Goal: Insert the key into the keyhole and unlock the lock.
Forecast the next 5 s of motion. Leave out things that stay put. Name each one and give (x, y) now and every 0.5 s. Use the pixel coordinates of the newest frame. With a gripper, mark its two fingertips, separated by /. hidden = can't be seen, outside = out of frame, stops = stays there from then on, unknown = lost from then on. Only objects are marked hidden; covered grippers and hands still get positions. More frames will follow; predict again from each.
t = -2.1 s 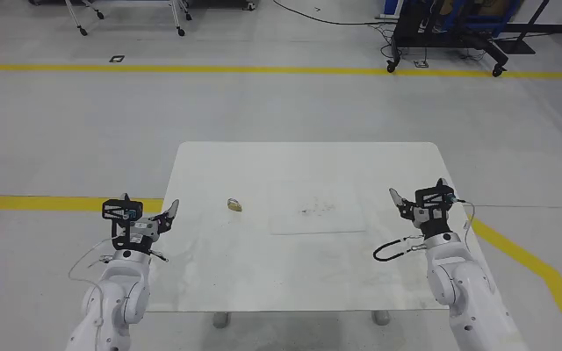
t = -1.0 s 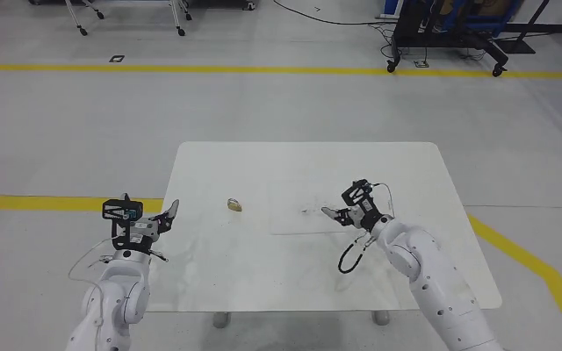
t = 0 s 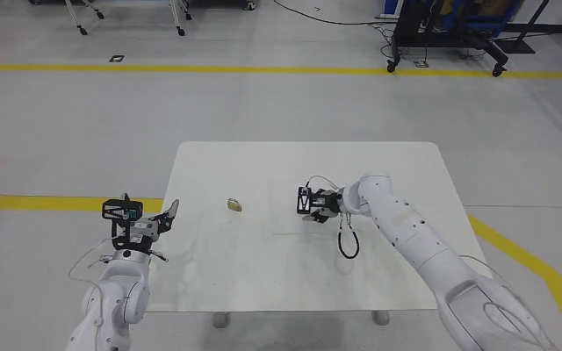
small silver key: hidden hidden hidden (321, 194) (328, 199) (324, 194) (309, 192) (288, 196) (280, 198) hidden hidden
robot's left gripper: (127, 195)/(184, 201) (127, 195)/(184, 201) (127, 195)/(184, 201) (127, 195)/(184, 201) (127, 195)/(184, 201) (217, 186)/(245, 203) (255, 200)/(256, 211) (268, 192)/(267, 196) (275, 195)/(277, 199) stops
robot's right gripper: (304, 223)/(305, 197) (303, 214)/(303, 214) (301, 210)/(301, 210) (311, 193)/(311, 192) (328, 199)/(328, 199) (322, 190)/(322, 190) (312, 194)/(312, 194) (288, 193)/(288, 193) (278, 196)/(278, 196) stops

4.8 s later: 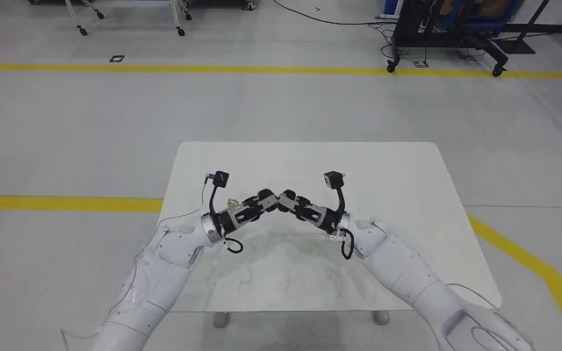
small silver key: hidden (277, 197) (270, 194) (279, 213) (283, 218) (283, 218) (283, 221) (316, 201) stops
robot's left gripper: (278, 196)/(279, 197) (276, 194)/(276, 194) (267, 191)/(267, 191) (277, 209)/(277, 209) (281, 214)/(281, 214) (281, 215)/(281, 215) (281, 215)/(281, 215) (262, 200)/(271, 217) (243, 187)/(263, 213) (208, 174)/(241, 201) (218, 175)/(237, 217)
robot's right gripper: (278, 197)/(278, 197) (278, 199)/(278, 198) (284, 208)/(281, 197) (292, 228)/(292, 209) (285, 222)/(284, 218) (284, 221)/(283, 218) (283, 222)/(282, 222) (318, 203)/(318, 203) stops

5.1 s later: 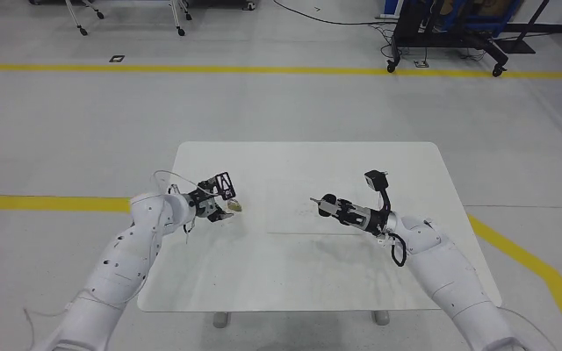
robot's left gripper: (220, 176)/(235, 219) (236, 196)/(238, 216) (239, 206)/(239, 207) (240, 205)/(240, 205) (237, 203)/(239, 212) (235, 203)/(237, 212) (234, 207)/(235, 208) (236, 207)/(236, 208) (238, 205)/(239, 205) (240, 203)/(241, 203) (237, 198)/(238, 199)

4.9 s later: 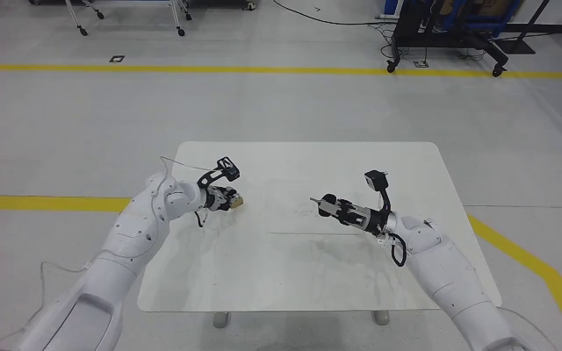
small silver key: (316, 201) (316, 201) (316, 201) (308, 182) (314, 168) (314, 166) (313, 165) (313, 163) (316, 164) (319, 164) (320, 167)
brass padlock: (236, 201) (238, 193) (256, 197) (268, 197) (280, 184) (283, 187) (285, 189) (288, 191) (285, 187) (281, 183) (279, 180)
robot's left gripper: (237, 199)/(238, 200) (240, 191)/(241, 191) (255, 194)/(255, 195) (265, 193)/(265, 194) (275, 181)/(275, 181) (289, 178)/(289, 178) (293, 179)/(293, 179) (296, 182)/(296, 182) (288, 175)/(288, 175) (285, 171)/(285, 171) (285, 171)/(285, 171)
robot's right gripper: (318, 203)/(318, 203) (318, 203)/(318, 203) (318, 203)/(318, 203) (310, 185)/(310, 184) (316, 171)/(316, 171) (311, 168)/(310, 168) (300, 171)/(300, 170) (315, 167)/(315, 167) stops

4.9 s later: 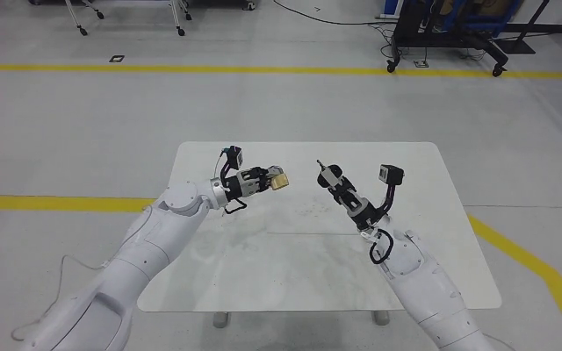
small silver key: (321, 165) (312, 177) (303, 189) (295, 200) (290, 210) (291, 207) (294, 204) (294, 203) (293, 202) (292, 201) (303, 206)
brass padlock: (278, 179) (280, 184) (281, 189) (283, 192) (287, 189) (288, 190) (288, 190) (289, 190) (290, 190) (291, 190) (288, 196)
robot's left gripper: (285, 171)/(285, 171) (285, 171)/(285, 171) (285, 171)/(285, 171) (290, 189)/(290, 189) (291, 181)/(292, 181) (293, 184)/(293, 184) (293, 184)/(293, 184) (293, 184)/(293, 184) (293, 185)/(293, 184) (293, 185)/(293, 184) (292, 190)/(292, 190)
robot's right gripper: (322, 169)/(322, 169) (291, 191)/(291, 191) (293, 197)/(293, 197) (297, 201)/(297, 200) (291, 212)/(291, 211) (292, 208)/(292, 208) (297, 205)/(297, 204) (297, 202)/(297, 202) (294, 202)/(294, 201) (292, 200)/(292, 200) (300, 208)/(300, 207)

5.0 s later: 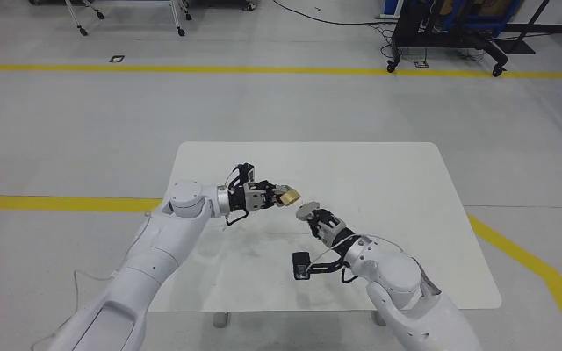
small silver key: (303, 206) (302, 213) (290, 220) (289, 216) (289, 212) (289, 210) (288, 207) (288, 204) (287, 201) (285, 194) (282, 187)
brass padlock: (288, 196) (283, 197) (285, 200) (285, 202) (286, 203) (286, 203) (285, 199) (285, 194) (285, 190) (281, 183) (278, 177)
robot's left gripper: (292, 190)/(292, 190) (289, 192)/(289, 192) (291, 194)/(291, 194) (291, 196)/(291, 195) (291, 196)/(291, 196) (291, 197)/(292, 197) (291, 193)/(291, 193) (289, 180)/(289, 180) (290, 178)/(290, 178) (291, 183)/(291, 183) (282, 168)/(282, 168)
robot's right gripper: (300, 208)/(300, 207) (300, 214)/(300, 213) (288, 222)/(288, 222) (288, 216)/(288, 216) (288, 214)/(288, 214) (290, 211)/(289, 210) (296, 228)/(294, 201) (294, 241)/(301, 199) (287, 225)/(288, 223) (286, 211)/(286, 210) (290, 222)/(297, 201)

